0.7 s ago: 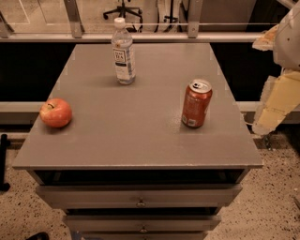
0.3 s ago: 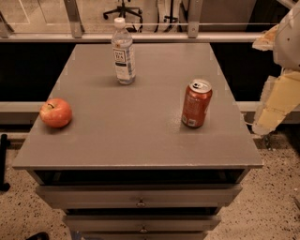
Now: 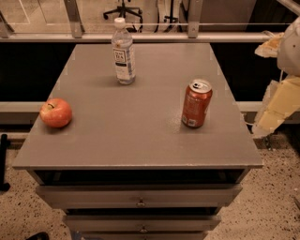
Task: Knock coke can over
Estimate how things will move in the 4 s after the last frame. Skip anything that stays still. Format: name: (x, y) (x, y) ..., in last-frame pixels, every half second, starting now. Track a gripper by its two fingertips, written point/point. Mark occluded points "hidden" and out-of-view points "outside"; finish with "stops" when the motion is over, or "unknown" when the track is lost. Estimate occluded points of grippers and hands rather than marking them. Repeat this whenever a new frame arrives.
red coke can: (196, 104) (196, 104) (196, 104) (196, 104) (196, 104) (181, 93) (162, 88) (144, 87) (136, 90)
robot gripper: (256, 134)/(256, 52) (243, 136)/(249, 69) (225, 129)/(237, 73) (206, 119)/(224, 70) (192, 115)/(211, 66) (171, 98)/(191, 52) (148, 80)/(170, 39) (138, 72)/(159, 33) (154, 83)/(170, 43)

